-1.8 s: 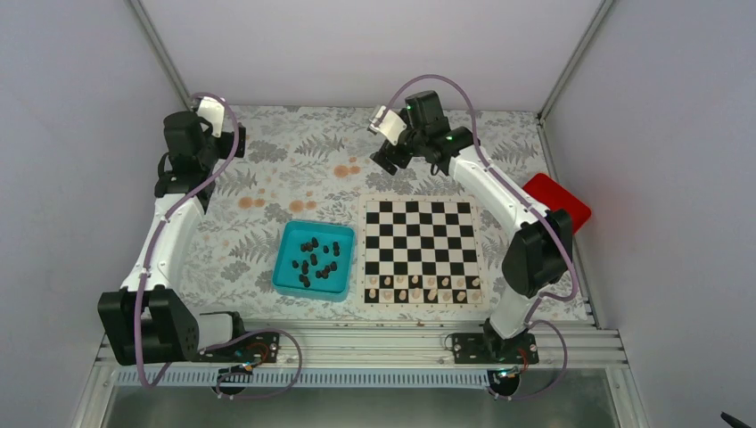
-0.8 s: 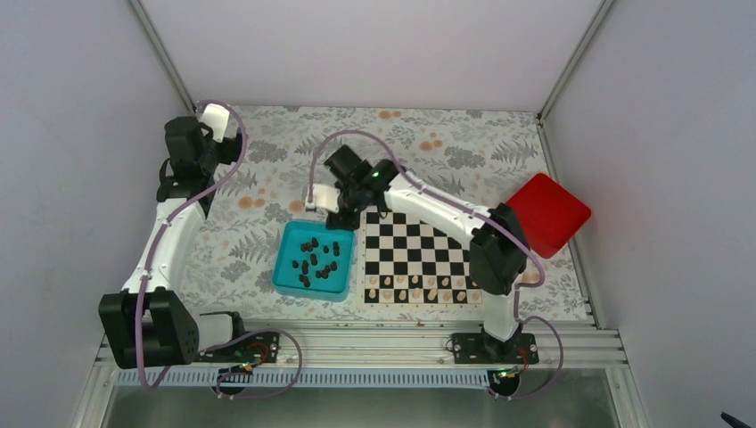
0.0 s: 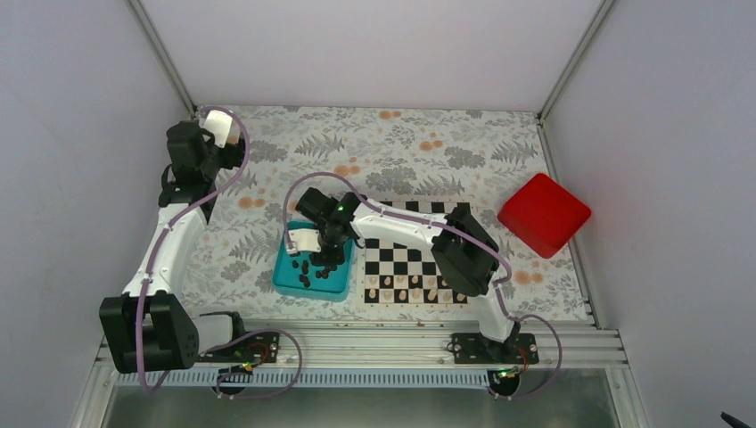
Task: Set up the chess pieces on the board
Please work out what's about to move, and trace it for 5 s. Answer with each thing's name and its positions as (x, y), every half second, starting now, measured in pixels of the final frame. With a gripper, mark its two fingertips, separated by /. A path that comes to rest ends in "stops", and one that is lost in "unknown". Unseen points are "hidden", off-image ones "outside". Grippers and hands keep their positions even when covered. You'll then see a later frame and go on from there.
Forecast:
dark chess piece: (313, 259) (313, 259) (313, 259) (313, 259) hidden hidden (417, 180) (420, 186) (424, 197) (427, 204) (428, 203)
robot's right gripper: (318, 265)/(317, 255) (316, 261)/(315, 249) (317, 261)/(316, 246) (314, 260)/(314, 248) (313, 255)/(313, 251) (355, 176)/(356, 172) (415, 172)/(417, 169) (423, 183)/(425, 180) (425, 200)/(427, 198) stops

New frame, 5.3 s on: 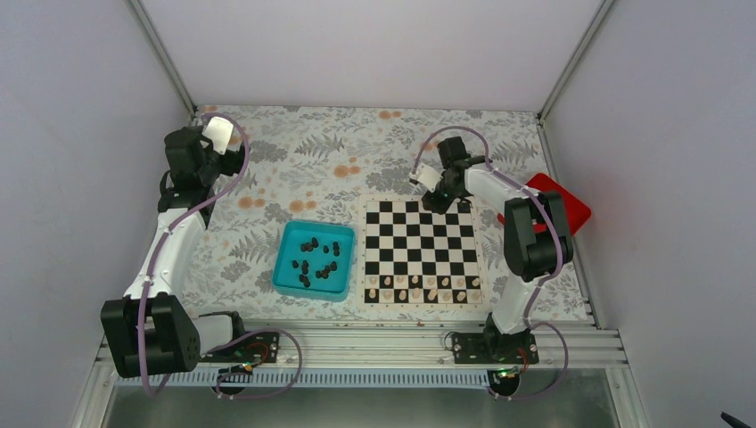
dark chess piece: (333, 266) (333, 266) (333, 266) (333, 266) (333, 266) (333, 266) hidden hidden hidden (451, 203) (451, 205)
robot's right gripper: (426, 207)/(433, 198) (404, 183)/(412, 169) (340, 240)/(340, 226) (335, 257)/(334, 246) (334, 267)/(333, 256) (334, 265)/(334, 260) (335, 246)/(335, 244) (439, 162)/(440, 160) (460, 197)/(460, 195) (455, 202)/(456, 201) (454, 205)/(455, 204)

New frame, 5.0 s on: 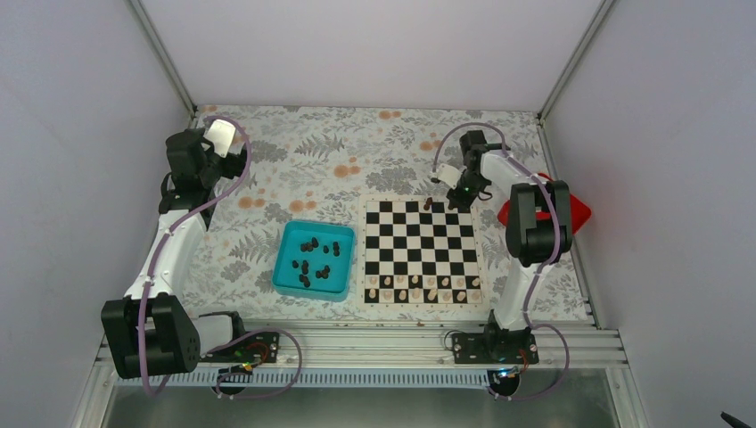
dark chess piece: (307, 283) (307, 283) (307, 283) (307, 283) (307, 283) (307, 283) (307, 283) (304, 273) (329, 249) (363, 221) (397, 194)
robot's right gripper: (454, 205)/(455, 204) (452, 205)/(459, 195) (380, 196)/(384, 182) (325, 257)/(323, 245) (307, 279)/(305, 268) (307, 281)/(305, 272) (306, 282)/(305, 274) (306, 275)/(305, 272) (349, 185)/(349, 182) (382, 179)/(383, 176) (401, 187)/(403, 184)

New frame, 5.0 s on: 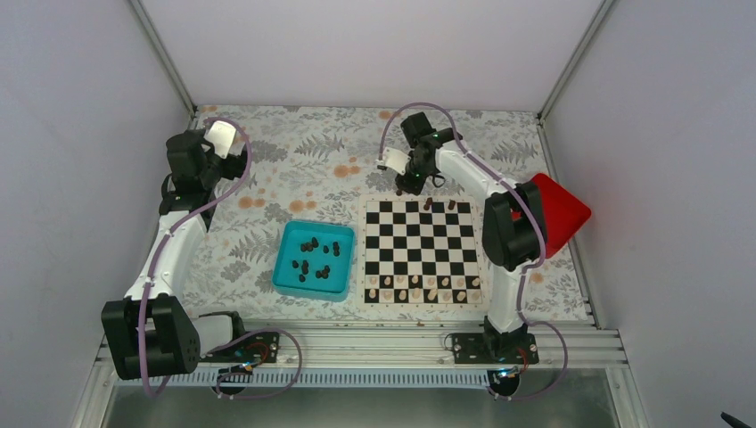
dark chess piece: (399, 192) (405, 196) (411, 200) stops
robot's right gripper: (401, 187)/(403, 185) (412, 199)/(413, 197) (415, 199)/(417, 196) (415, 199)/(416, 197) (414, 200)/(415, 198) (412, 205)/(418, 195) (384, 181)/(389, 167) (319, 248)/(318, 233) stops

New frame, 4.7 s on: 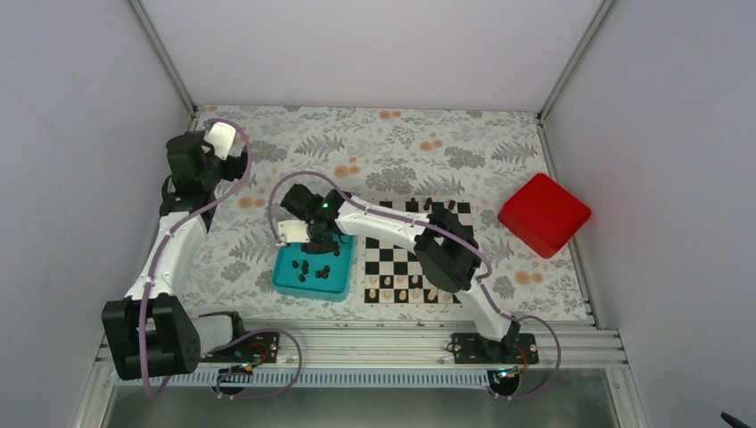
robot's right gripper: (314, 246)/(313, 233) (315, 243)/(314, 238) (320, 234)/(320, 231) (367, 162)/(368, 159) (392, 184)/(394, 181) (398, 195)/(399, 193) (399, 203)/(400, 200) (398, 202)/(399, 200) (398, 205)/(401, 198) (387, 186)/(392, 174) (317, 228)/(317, 213)

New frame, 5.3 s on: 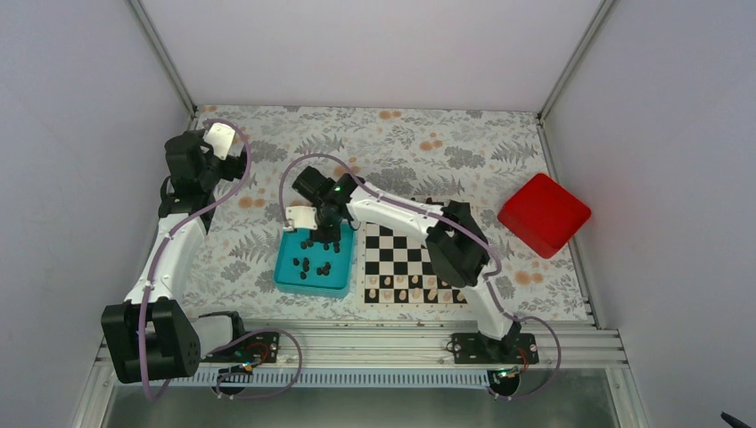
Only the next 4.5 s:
dark chess piece: (310, 242) (310, 242) (310, 242) hidden hidden hidden hidden (386, 205) (386, 205) hidden
robot's right gripper: (316, 240)/(316, 227) (311, 244)/(311, 231) (310, 242)/(310, 239) (315, 207)/(315, 205) (379, 178)/(380, 176) (385, 198)/(385, 196) (389, 201)/(390, 199) (387, 204)/(388, 202) (384, 203)/(388, 192) (333, 217)/(334, 203)

